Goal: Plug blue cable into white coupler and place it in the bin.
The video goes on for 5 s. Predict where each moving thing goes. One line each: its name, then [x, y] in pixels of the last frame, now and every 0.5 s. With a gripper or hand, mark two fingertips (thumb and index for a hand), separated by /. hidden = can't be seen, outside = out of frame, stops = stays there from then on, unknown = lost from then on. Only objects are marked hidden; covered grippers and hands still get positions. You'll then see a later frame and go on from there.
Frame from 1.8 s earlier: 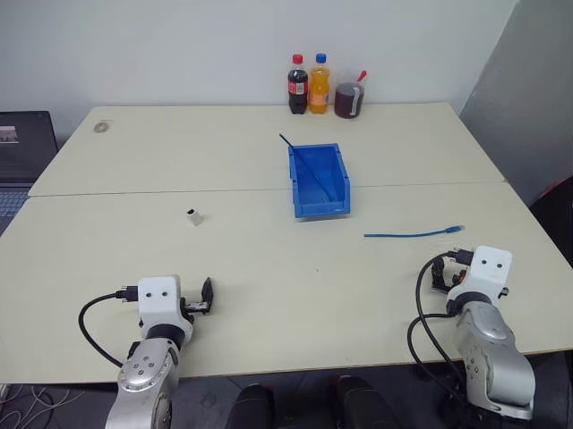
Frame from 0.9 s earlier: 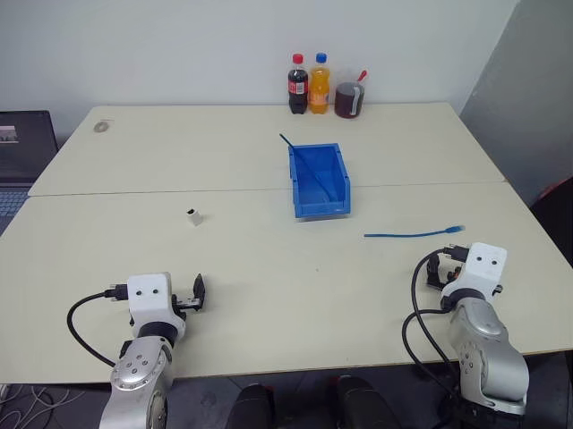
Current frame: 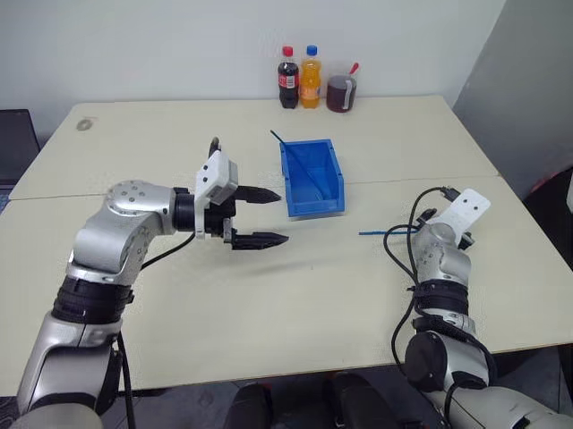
blue network cable: [408, 231] [421, 243] [393, 249] [323, 254] [298, 264] [300, 264] [302, 264] [322, 244] [354, 211] [372, 193] [372, 195]
white coupler: hidden hidden hidden [184, 218] [192, 216] stops
left gripper: [281, 198]/[289, 238] [279, 193]/[286, 234] [247, 222]/[265, 255] [195, 293]/[234, 304] [184, 301]/[229, 306] [218, 259]/[240, 284] [249, 255]/[252, 277] [269, 253]/[270, 265] [295, 244]/[297, 250] [310, 240]/[312, 243] [312, 242]/[314, 246]
right gripper: [430, 214]/[462, 235] [436, 225]/[451, 236] [380, 233]/[383, 238] [272, 244]/[272, 254] [265, 253]/[261, 277] [321, 256]/[311, 289] [355, 262]/[338, 294] [349, 255]/[335, 280] [330, 242]/[322, 256] [321, 234]/[319, 239] [317, 236]/[315, 241]
human hand: outside outside outside outside outside [547, 219]/[540, 220] outside outside outside [504, 173]/[499, 170] [528, 193]/[523, 194]

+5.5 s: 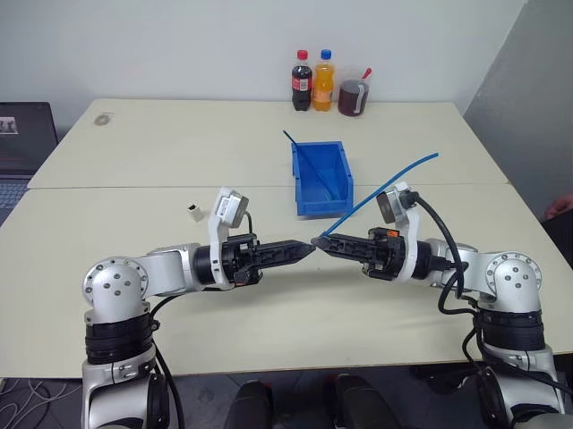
blue network cable: [372, 196] [380, 190] [378, 183] [381, 181] [388, 179] [391, 179] [374, 176] [344, 202] [326, 225] [317, 231] [324, 214]
white coupler: [195, 214] hidden [208, 208] [213, 207] hidden hidden [296, 275] [298, 276] [300, 278] [299, 279] [302, 266]
left gripper: [313, 245]/[317, 248] [279, 241]/[294, 256] [182, 244]/[223, 247] [184, 231]/[226, 216] [194, 227]/[227, 211] [207, 224]/[226, 213] [267, 253]/[275, 259] [304, 273]/[309, 289] [304, 273]/[310, 290] [304, 274]/[309, 290] [298, 262]/[306, 282]
right gripper: [313, 239]/[312, 242] [324, 223]/[322, 227] [323, 216]/[321, 220] [326, 214]/[324, 218] [332, 213]/[331, 217] [335, 213]/[333, 217] [325, 220]/[323, 225] [311, 247]/[309, 254] [302, 265]/[301, 273] [298, 267]/[297, 275] [302, 253]/[301, 261]

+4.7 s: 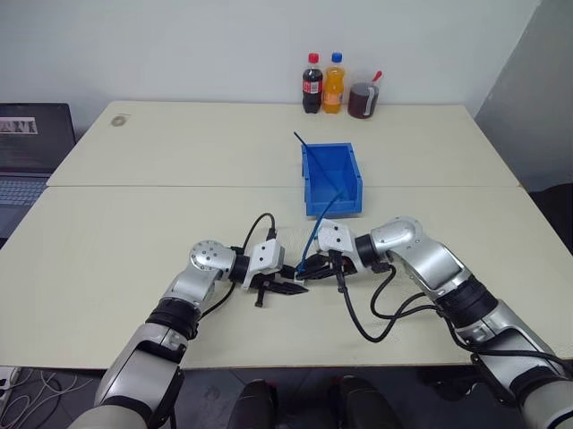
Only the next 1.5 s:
blue network cable: [314, 232] [331, 201] [348, 170] [362, 121]
white coupler: [298, 280] [304, 257] [311, 234] [316, 187]
left gripper: [304, 274]/[309, 290] [295, 254]/[305, 276] [286, 235]/[301, 262] [273, 203]/[299, 232]
right gripper: [297, 267]/[296, 276] [305, 243]/[304, 250] [313, 219]/[312, 225] [321, 170]/[320, 174]

